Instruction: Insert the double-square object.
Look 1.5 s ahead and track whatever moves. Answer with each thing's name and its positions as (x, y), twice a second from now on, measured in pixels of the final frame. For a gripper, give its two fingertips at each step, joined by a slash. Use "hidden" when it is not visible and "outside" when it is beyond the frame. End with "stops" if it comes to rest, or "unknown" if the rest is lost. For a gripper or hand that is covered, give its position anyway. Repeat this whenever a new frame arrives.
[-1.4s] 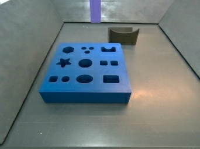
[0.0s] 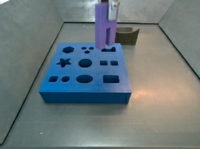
purple double-square peg: (106, 26) (104, 38) (105, 44) (108, 47)
robot gripper: (112, 20)/(104, 17) (108, 35)/(104, 31) (107, 42)/(106, 38) (110, 46)/(109, 41)

